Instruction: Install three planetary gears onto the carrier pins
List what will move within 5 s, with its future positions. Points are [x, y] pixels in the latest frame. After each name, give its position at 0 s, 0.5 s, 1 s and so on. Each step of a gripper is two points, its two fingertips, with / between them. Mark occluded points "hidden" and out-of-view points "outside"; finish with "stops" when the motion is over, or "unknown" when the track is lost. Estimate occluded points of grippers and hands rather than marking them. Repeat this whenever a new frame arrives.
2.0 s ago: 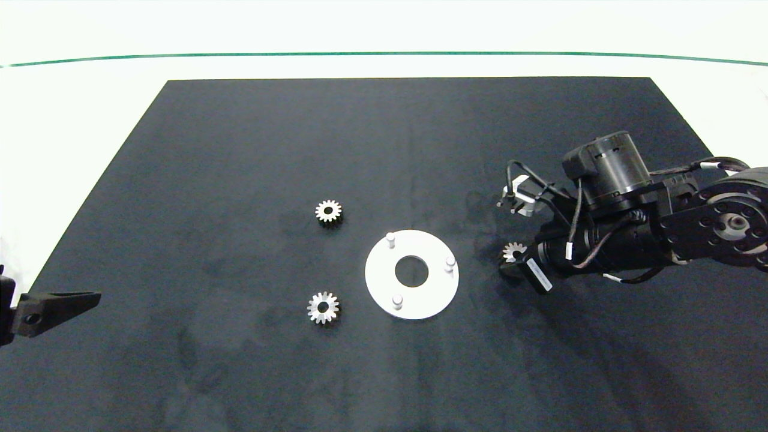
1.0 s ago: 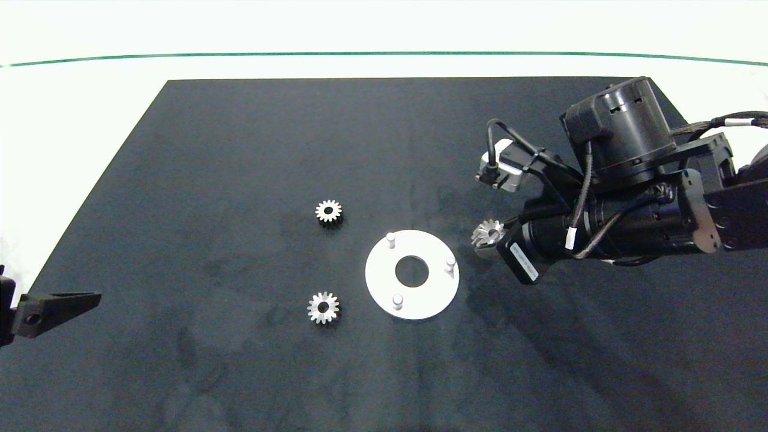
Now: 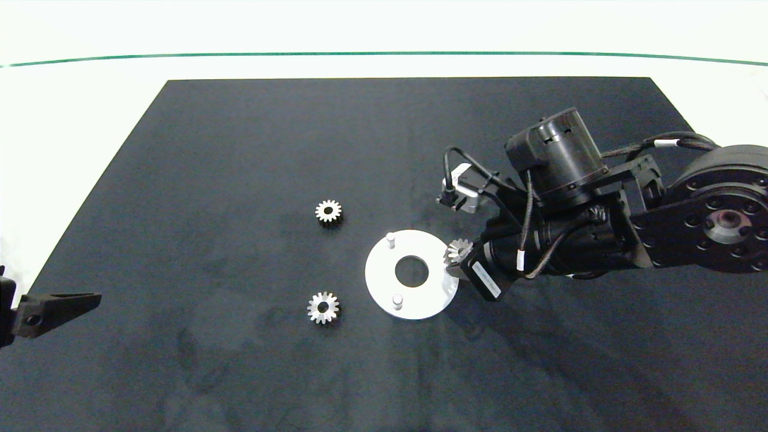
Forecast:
robot's left gripper: outside/[95, 298] outside/[94, 298] outside/[94, 298] outside/[95, 298] [26, 277]/[119, 304] [146, 268]/[220, 302] [250, 286]/[306, 346] [284, 282]/[329, 345] [294, 279]/[336, 338] [306, 282]/[347, 338] [312, 283]/[351, 334]
robot's right gripper: [456, 260]/[465, 249] [451, 261]/[460, 251] [450, 263]/[459, 253] [433, 282]/[474, 237] [485, 260]/[535, 213] [665, 296]/[742, 251] [727, 286]/outside [740, 286]/outside [739, 291]/outside [739, 292]/outside [735, 295]/outside

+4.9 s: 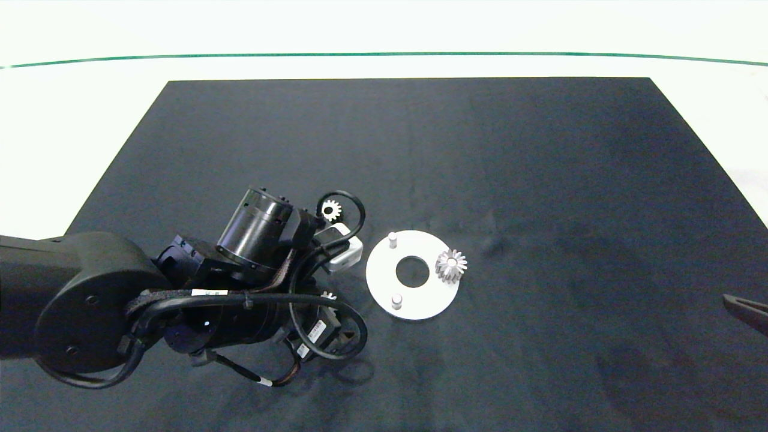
silver planetary gear: [324, 308] [324, 308] [324, 308] [324, 308] [326, 308] [335, 305] [358, 296] [380, 286] [390, 289] [395, 294] [398, 296]
robot's left gripper: [311, 281]/[351, 334] [314, 288]/[347, 332] [316, 295]/[343, 331] [319, 300]/[340, 327] [324, 303]/[338, 322] [329, 298]/[337, 308] [331, 285]/[340, 296] [376, 283]/[385, 296] [390, 286]/[399, 298] [393, 291]/[401, 303] [397, 291]/[406, 303]

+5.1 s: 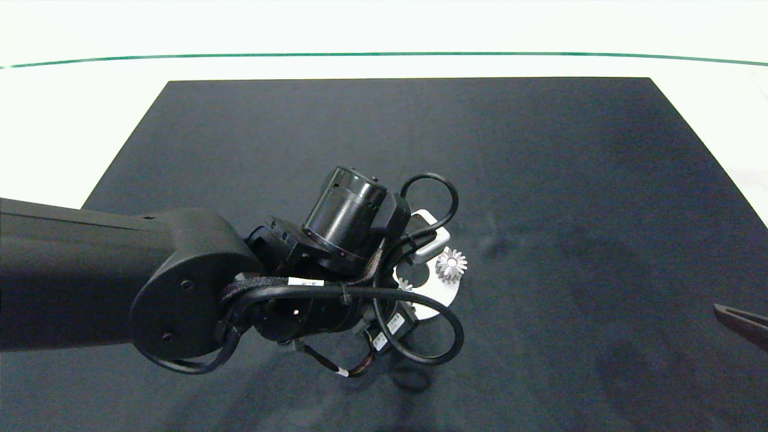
robot's left gripper: [397, 291]/[406, 303] [381, 268]/[425, 330] [358, 201]/[409, 252] [307, 174]/[361, 200] [297, 189]/[348, 209] [302, 197]/[348, 215] [307, 202]/[345, 217] [311, 204]/[342, 216] [315, 207]/[337, 216] [319, 212]/[334, 218] [331, 211]/[338, 214]

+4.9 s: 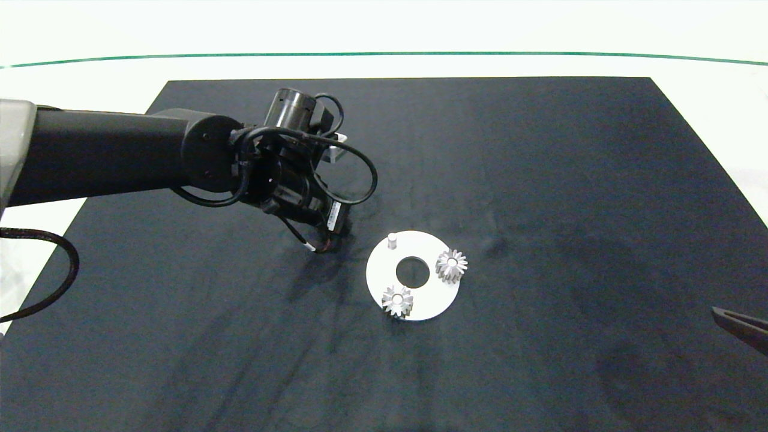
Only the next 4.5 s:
robot's left gripper: [328, 212]/[337, 216] [336, 206]/[340, 208] [375, 237]/[380, 240] [387, 233]/[391, 237] [384, 230]/[388, 233] [385, 232]/[389, 235] [388, 235]/[392, 238] [388, 236]/[392, 239] [368, 218]/[417, 256] [365, 217]/[416, 254]

